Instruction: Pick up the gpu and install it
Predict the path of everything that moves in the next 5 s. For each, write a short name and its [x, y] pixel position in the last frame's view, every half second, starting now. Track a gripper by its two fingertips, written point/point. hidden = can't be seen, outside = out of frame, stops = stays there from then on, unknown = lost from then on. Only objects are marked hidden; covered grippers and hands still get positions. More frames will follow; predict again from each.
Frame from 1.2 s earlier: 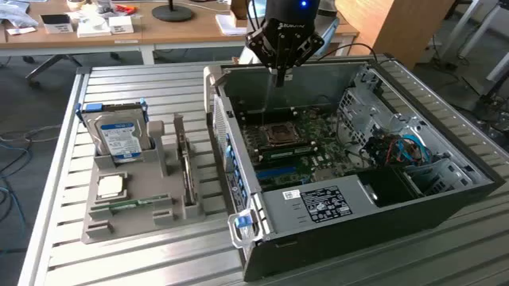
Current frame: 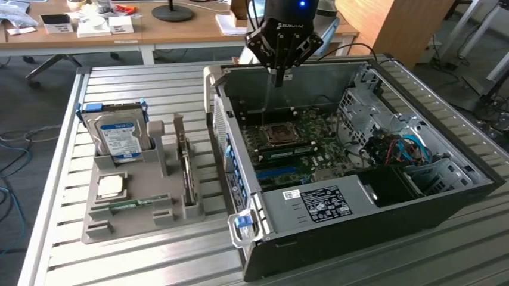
gripper: [276, 84]/[276, 84] [274, 84]/[274, 84] [271, 85]/[271, 85] [267, 85]/[267, 85] [263, 85]/[263, 85] [260, 86]/[260, 86] [257, 86]/[257, 86] [254, 86]/[254, 86] [252, 86]/[251, 86] [249, 87]/[248, 87] [246, 87]/[246, 87]

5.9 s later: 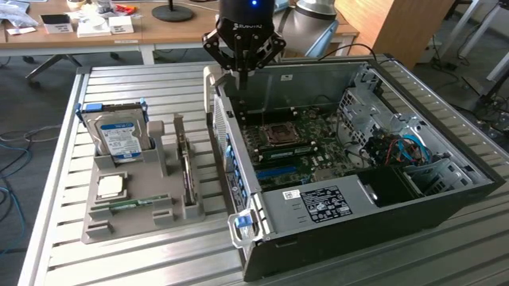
gripper: [241, 87]/[241, 88] [238, 88]/[238, 88] [235, 88]/[234, 88] [231, 88]/[231, 88] [228, 89]/[227, 89] [224, 89]/[223, 89] [220, 89]/[220, 89] [217, 90]/[217, 90] [214, 90]/[214, 90] stops

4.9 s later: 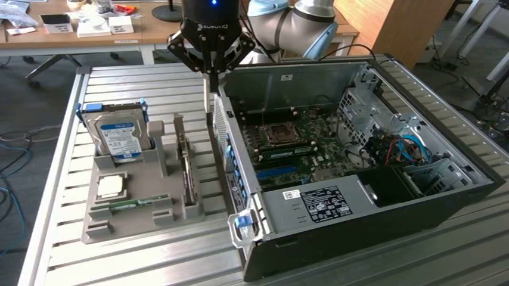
gripper: [213, 90]/[213, 90] [211, 90]/[211, 90] [209, 91]/[208, 91] [207, 91]/[207, 91] [205, 91]/[205, 91] [204, 91]/[203, 91] [202, 91]/[202, 91] [200, 91]/[200, 91] [198, 92]/[197, 92] [195, 92]/[194, 92] [191, 92]/[191, 92]

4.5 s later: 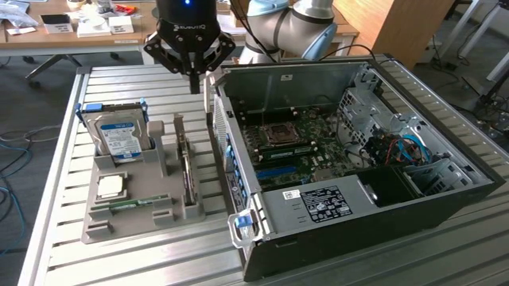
gripper: [195, 92]/[194, 92] [191, 92]/[191, 92] [190, 92]/[190, 92] [189, 93]/[188, 93] [185, 93]/[184, 93] [182, 93]/[181, 93] stops

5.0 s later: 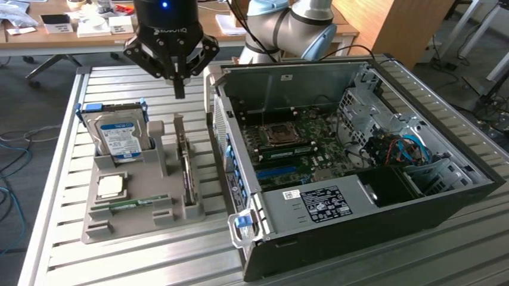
gripper: [180, 97]/[180, 97] [180, 98]/[179, 98] [180, 99]/[179, 99] [179, 100]/[179, 100] [179, 101]/[179, 101] [179, 103]/[179, 103] [179, 104]/[178, 104] [178, 105]/[178, 105] [178, 107]/[178, 107] [178, 109]/[177, 109] [177, 111]/[177, 111]

